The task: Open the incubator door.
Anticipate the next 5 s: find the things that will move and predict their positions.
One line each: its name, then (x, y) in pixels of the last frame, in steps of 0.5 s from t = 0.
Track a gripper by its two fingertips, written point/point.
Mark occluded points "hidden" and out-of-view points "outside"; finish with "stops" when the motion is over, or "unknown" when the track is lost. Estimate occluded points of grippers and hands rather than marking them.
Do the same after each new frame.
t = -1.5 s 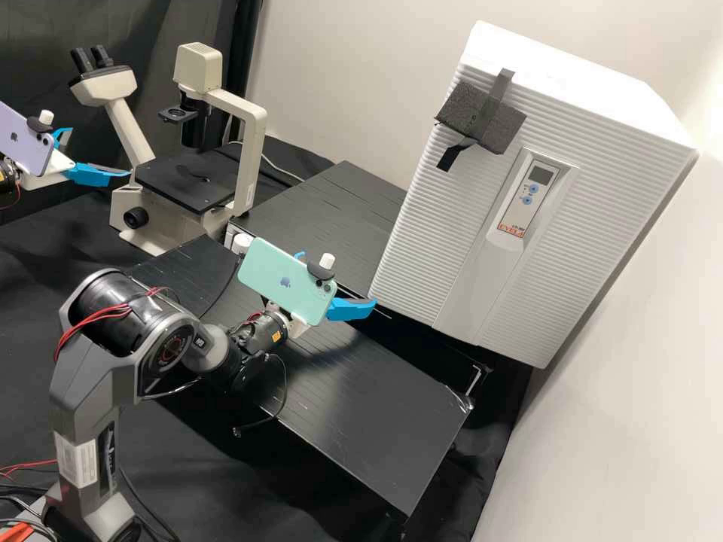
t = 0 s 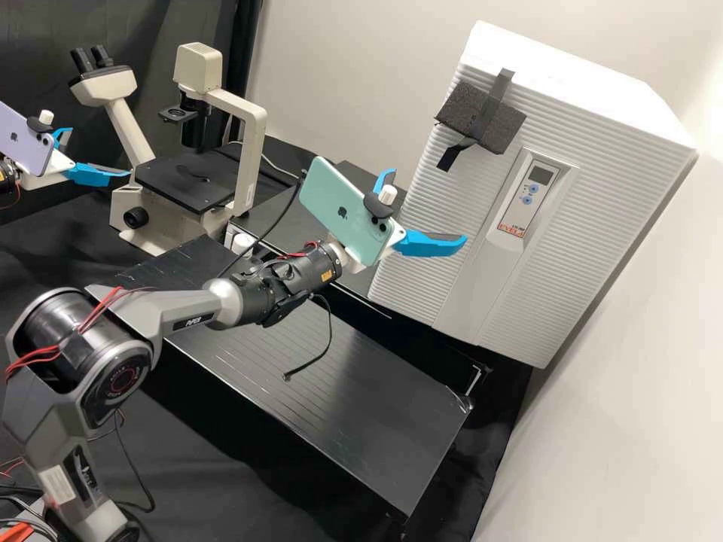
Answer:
white ribbed incubator door: (521, 216) (521, 216) (521, 216) (521, 216) (521, 216) (521, 216) (521, 216) (521, 216) (521, 221) (524, 230) (528, 238)
robot's right gripper: (458, 245)/(388, 176) (456, 231)/(389, 168) (459, 243)/(394, 180) (457, 232)/(418, 193) (455, 232)/(416, 193) (452, 232)/(413, 194) (449, 233)/(409, 195) (451, 235)/(410, 197) (456, 248)/(412, 208) (462, 276)/(416, 233) (485, 314)/(412, 231)

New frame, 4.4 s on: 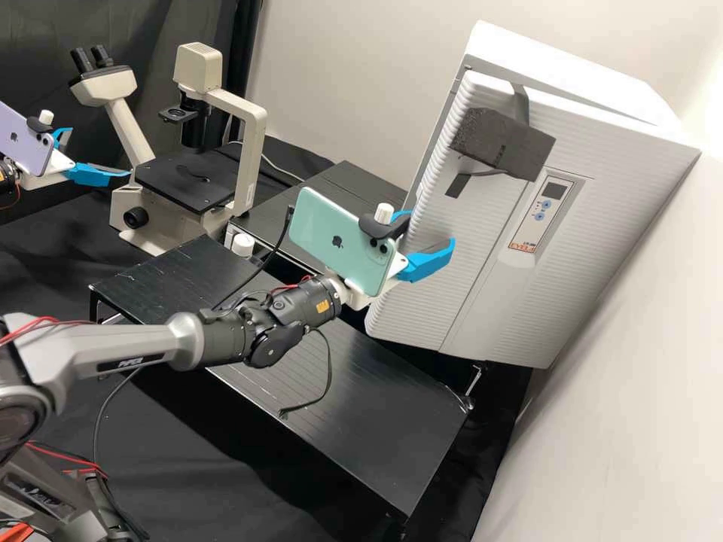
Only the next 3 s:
white ribbed incubator door: (523, 228) (527, 237) (531, 244) (540, 254) (559, 271) (573, 282) (566, 278)
robot's right gripper: (462, 270)/(415, 228) (478, 314)/(405, 233) (493, 340)/(428, 251) (494, 389)/(447, 276) (490, 478)/(482, 336) (486, 450)/(467, 311) (466, 369)/(420, 250)

